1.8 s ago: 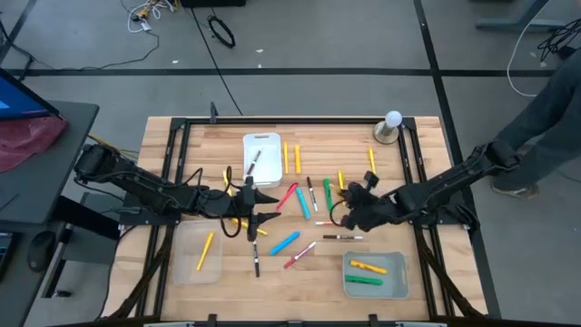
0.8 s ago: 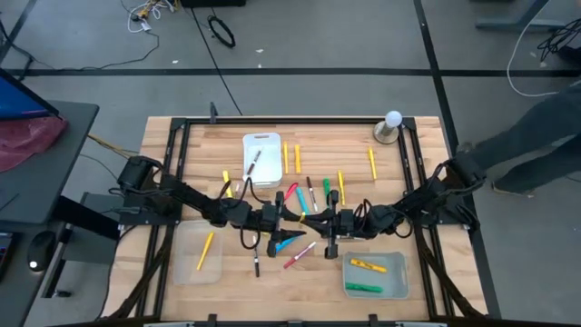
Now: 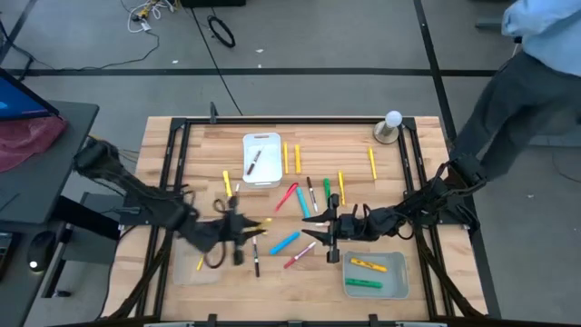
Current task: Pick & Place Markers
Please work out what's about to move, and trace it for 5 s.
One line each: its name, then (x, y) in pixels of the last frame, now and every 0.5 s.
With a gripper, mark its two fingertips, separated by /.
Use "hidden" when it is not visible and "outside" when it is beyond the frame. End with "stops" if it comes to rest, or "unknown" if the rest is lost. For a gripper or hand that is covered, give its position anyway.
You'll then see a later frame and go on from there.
yellow pen: (264, 223) (203, 246) (199, 246) stops
robot's left gripper: (262, 226)/(263, 230) (198, 259)/(200, 261) (188, 254)/(191, 256) (190, 252)/(194, 254) (190, 252)/(194, 254) (190, 253)/(197, 256) (195, 257)/(202, 262) (241, 226)/(243, 235) (245, 195)/(251, 201) (229, 199)/(236, 204) (228, 206)/(235, 210)

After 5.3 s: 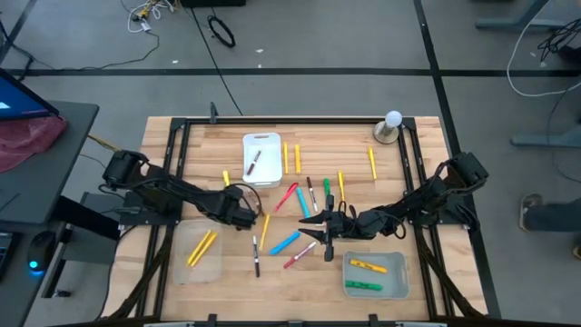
brown-capped white marker: hidden hidden hidden hidden hidden (271, 209) (277, 187) stops
robot's left gripper: (227, 206)/(234, 210) (246, 211)/(251, 217) (264, 201)/(265, 209) (263, 200)/(263, 208) (262, 206)/(262, 207) (269, 200)/(269, 201) (277, 181)/(277, 181) (276, 210)/(276, 210) (267, 209)/(267, 210) stops
robot's right gripper: (298, 229)/(299, 222) (298, 228)/(299, 221) (297, 226)/(298, 218) (297, 225)/(298, 218) (297, 225)/(298, 218) (297, 225)/(298, 218) (297, 226)/(298, 219) (297, 211)/(298, 204) (293, 186)/(294, 175) (288, 187)/(289, 177) (288, 184)/(288, 180)

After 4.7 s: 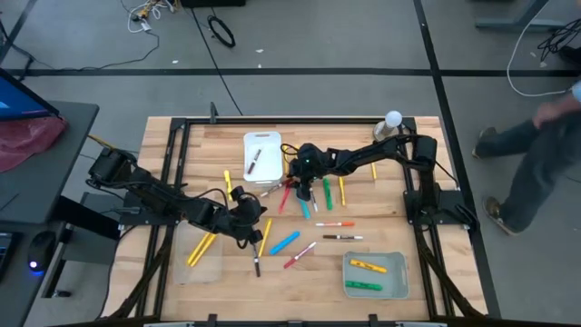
brown-capped white marker: (276, 188) (271, 183) (268, 193) (268, 200) (268, 207) (262, 193) (252, 160) (257, 157) (263, 163) (267, 164) (268, 164)
robot's left gripper: (267, 208)/(267, 209) (267, 208)/(267, 209) (270, 216)/(270, 217) (263, 211)/(264, 222) (261, 210)/(262, 216) (251, 196)/(252, 198) (247, 163)/(249, 164) (255, 159)/(257, 160) (256, 152)/(261, 156) (256, 162)/(260, 168) (267, 202)/(269, 209)
robot's right gripper: (287, 186)/(288, 177) (288, 182)/(288, 181) (285, 193)/(285, 191) (282, 211)/(282, 209) (281, 211)/(281, 209) (299, 214)/(299, 209) (289, 220)/(289, 216) (293, 223)/(293, 219) (292, 223)/(292, 219) (279, 218)/(280, 214) (277, 222)/(277, 218)

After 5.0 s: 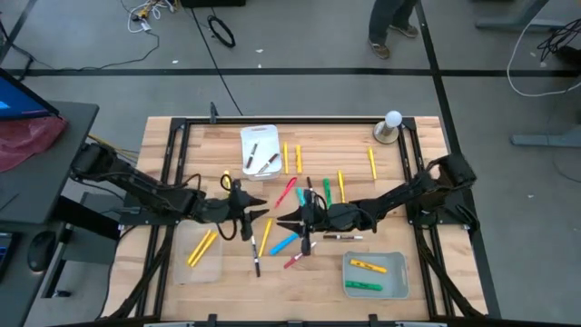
blue highlighter: (284, 243) (284, 243) (284, 243) (284, 243) (284, 243) (292, 245) (329, 258) (367, 272) (375, 270) (370, 267) (368, 269)
robot's right gripper: (277, 222)/(277, 218) (320, 207)/(321, 201) (333, 223)/(337, 211) (316, 238)/(316, 225) (295, 243)/(292, 230) (295, 239)/(292, 233) (305, 234)/(304, 231) (382, 278)/(381, 275) (389, 274)/(389, 271) (382, 271)/(384, 265) (377, 274)/(379, 266)

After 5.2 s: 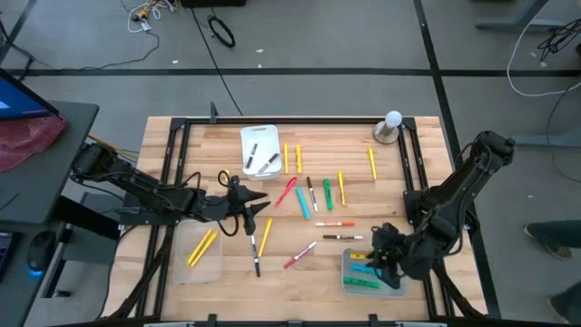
orange-capped white marker: (335, 223) (335, 223) (335, 223) (335, 224) (334, 224) hidden hidden hidden (303, 203) stops
green highlighter: (361, 282) (361, 282) (361, 282) (362, 282) (364, 277) (363, 274) (362, 270) stops
robot's left gripper: (268, 195)/(271, 202) (268, 195)/(271, 202) (268, 195)/(270, 202) (268, 195)/(270, 202) (268, 195)/(270, 202) (268, 195)/(270, 202) (268, 195)/(270, 202) (269, 196)/(272, 203) (294, 207)/(295, 217) (309, 208)/(309, 218) (306, 208)/(306, 210)
robot's right gripper: (366, 265)/(366, 258) (334, 211)/(337, 205) (320, 205)/(330, 192) (326, 233)/(327, 219) (336, 228)/(336, 220) (336, 225)/(336, 220) (338, 223)/(338, 221) (321, 211)/(321, 210) (303, 204)/(303, 203) (301, 206)/(301, 205) (303, 209)/(304, 202)

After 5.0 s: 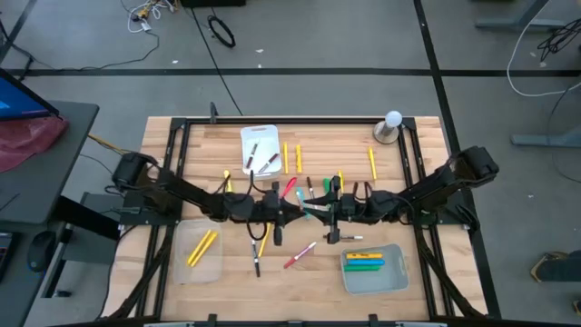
orange-capped white marker: (302, 207) (261, 152) (257, 149) hidden hidden hidden (265, 159) stops
robot's left gripper: (306, 208)/(306, 210) (258, 158)/(259, 160) (254, 158)/(256, 159) (254, 162)/(256, 163) (254, 162)/(256, 163) (253, 160)/(258, 163) (255, 148)/(259, 152) (271, 174)/(274, 181) (271, 196)/(273, 204) stops
robot's right gripper: (303, 209)/(304, 202) (322, 203)/(322, 198) (320, 206)/(321, 201) (320, 206)/(321, 201) (320, 207)/(320, 202) (320, 207)/(320, 202) (319, 208)/(320, 203) (319, 211)/(319, 206) (331, 186)/(335, 181) (337, 190)/(346, 182) (345, 191)/(347, 189)

